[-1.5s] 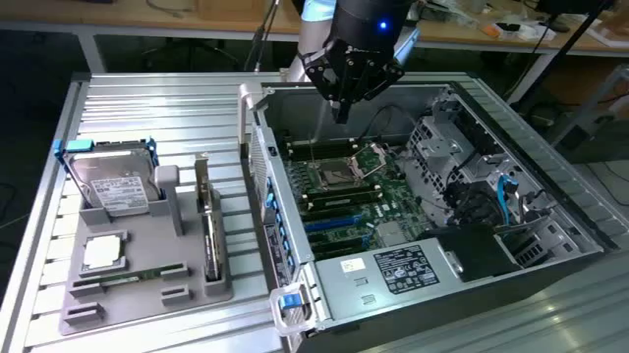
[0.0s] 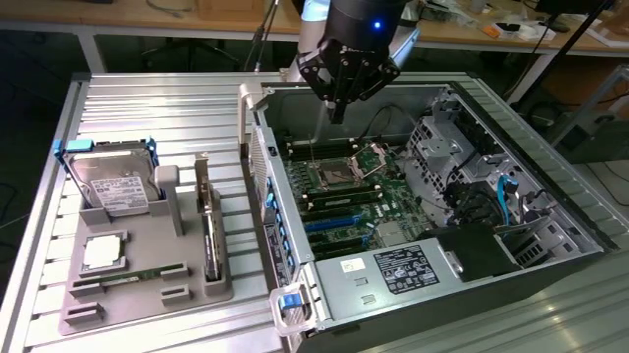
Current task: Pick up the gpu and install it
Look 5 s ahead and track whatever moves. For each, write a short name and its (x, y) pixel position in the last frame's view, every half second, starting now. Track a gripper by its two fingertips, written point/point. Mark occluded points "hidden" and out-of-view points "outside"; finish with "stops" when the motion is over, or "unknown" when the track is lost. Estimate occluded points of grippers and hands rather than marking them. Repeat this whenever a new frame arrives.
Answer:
gripper: (334, 118)/(334, 118) (333, 118)/(332, 118) (330, 118)/(330, 118) (327, 118)/(327, 118) (325, 119)/(325, 119) (322, 119)/(321, 119) (319, 119)/(318, 119) (316, 119)/(315, 119) (314, 119)/(313, 119) stops

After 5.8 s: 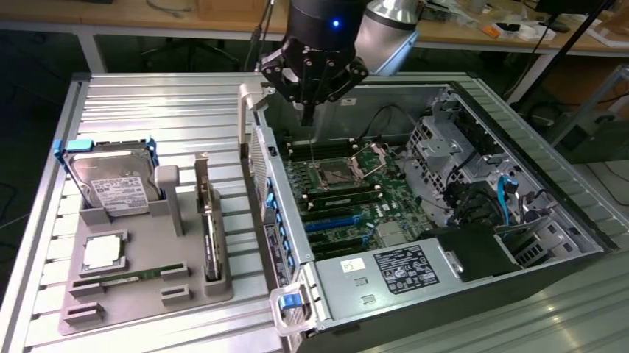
gripper: (305, 120)/(304, 120) (300, 120)/(300, 120) (296, 120)/(296, 120) (292, 121)/(292, 121) (289, 121)/(288, 121) (285, 121)/(285, 121) (281, 121)/(281, 121) (276, 121)/(276, 121) (271, 122)/(270, 122) (266, 122)/(265, 122) (261, 122)/(261, 122)

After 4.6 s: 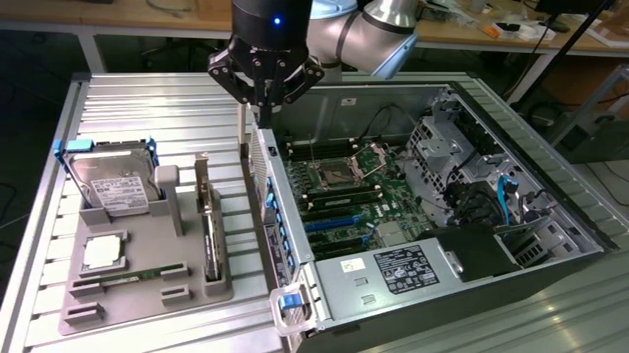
gripper: (265, 122)/(264, 122) (260, 122)/(260, 122) (256, 123)/(255, 123) (252, 123)/(251, 123) (248, 123)/(247, 123) (244, 124)/(243, 124) (240, 124)/(239, 124) (235, 124)/(235, 124) (231, 125)/(230, 125) (227, 125)/(226, 125) (222, 125)/(222, 125)

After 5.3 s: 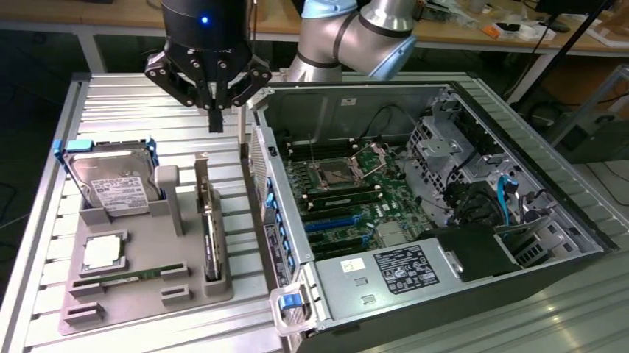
gripper: (217, 126)/(217, 126) (210, 126)/(209, 126) (201, 127)/(200, 127) (195, 127)/(195, 127) (190, 127)/(189, 127) (187, 128)/(187, 128) (187, 128)/(186, 128) (187, 128)/(186, 128) (190, 128)/(184, 128) (201, 127)/(172, 127) (208, 125)/(164, 126)

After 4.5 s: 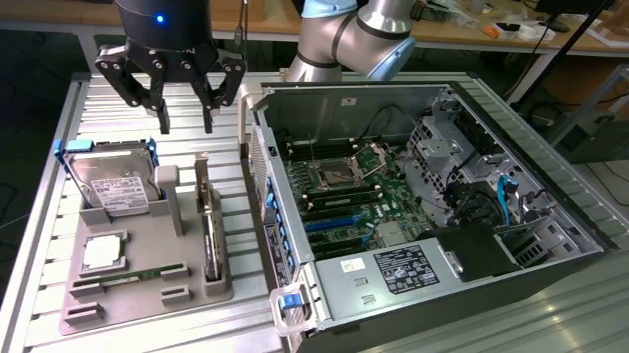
gripper: (201, 127)/(172, 127) (208, 125)/(164, 126) (208, 125)/(164, 126) (208, 126)/(164, 127) (208, 128)/(164, 129) (209, 130)/(164, 131) (209, 131)/(165, 132) (209, 131)/(165, 132) (210, 132)/(166, 133) stops

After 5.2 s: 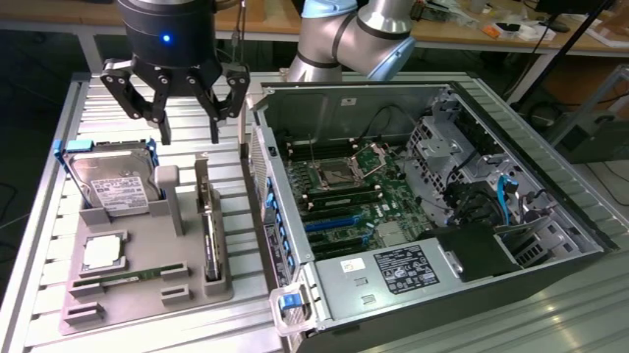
gripper: (212, 137)/(168, 138) (213, 139)/(170, 140) (214, 140)/(171, 141) (215, 142)/(173, 143) (216, 144)/(173, 145) (217, 145)/(174, 147) (217, 147)/(175, 148) (218, 149)/(175, 150) (218, 151)/(176, 152) stops

